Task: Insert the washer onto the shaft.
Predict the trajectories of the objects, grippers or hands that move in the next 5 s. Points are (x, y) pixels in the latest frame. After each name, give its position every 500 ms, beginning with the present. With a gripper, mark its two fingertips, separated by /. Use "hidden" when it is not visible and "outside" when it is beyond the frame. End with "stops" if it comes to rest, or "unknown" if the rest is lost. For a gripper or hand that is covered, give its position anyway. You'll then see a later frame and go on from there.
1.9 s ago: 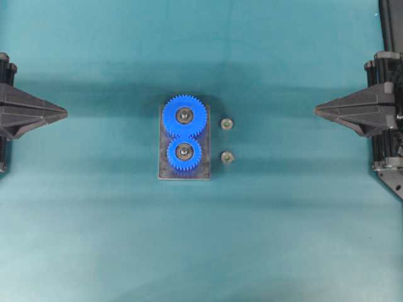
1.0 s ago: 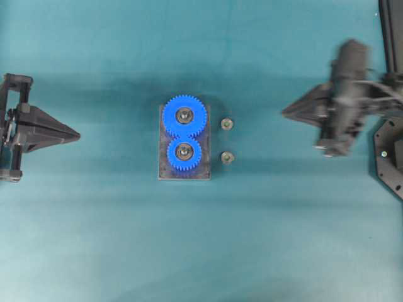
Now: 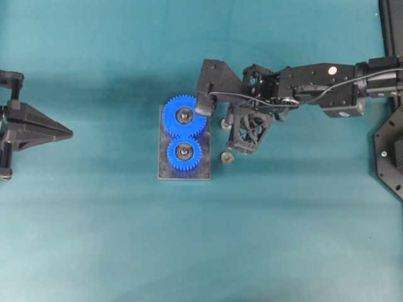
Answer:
small metal washer: (227, 124) (227, 124) (227, 124) (227, 124) (226, 124) (226, 123) (212, 121) (196, 119) (187, 116) stops
robot's right gripper: (227, 125)/(228, 120) (222, 138)/(228, 108) (224, 142)/(230, 112) (224, 141)/(230, 113) (230, 135)/(233, 119) (231, 130)/(234, 118) (216, 126)/(219, 112) (193, 119)/(195, 105) (185, 122)/(187, 108) stops

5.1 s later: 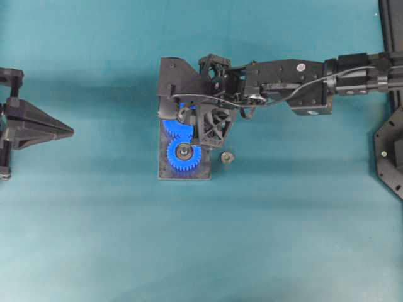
robot's right gripper: (185, 121)/(187, 107) (184, 127)/(188, 94) (206, 134)/(211, 103) (227, 167)/(232, 139) (227, 173)/(232, 147) (225, 171)/(230, 146) (227, 172)/(231, 151) (230, 170)/(233, 155) (225, 170)/(226, 158) (200, 164)/(201, 151) (184, 159)/(185, 146)

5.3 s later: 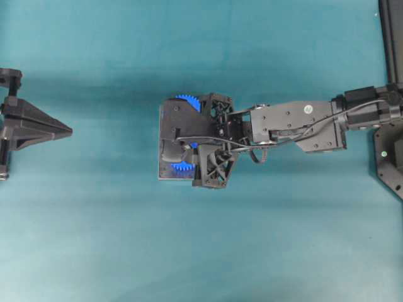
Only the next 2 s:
robot's right gripper: (184, 158)/(185, 145) (184, 158)/(186, 144) (185, 157)/(186, 144) (182, 161)/(187, 128) (197, 157)/(201, 123)

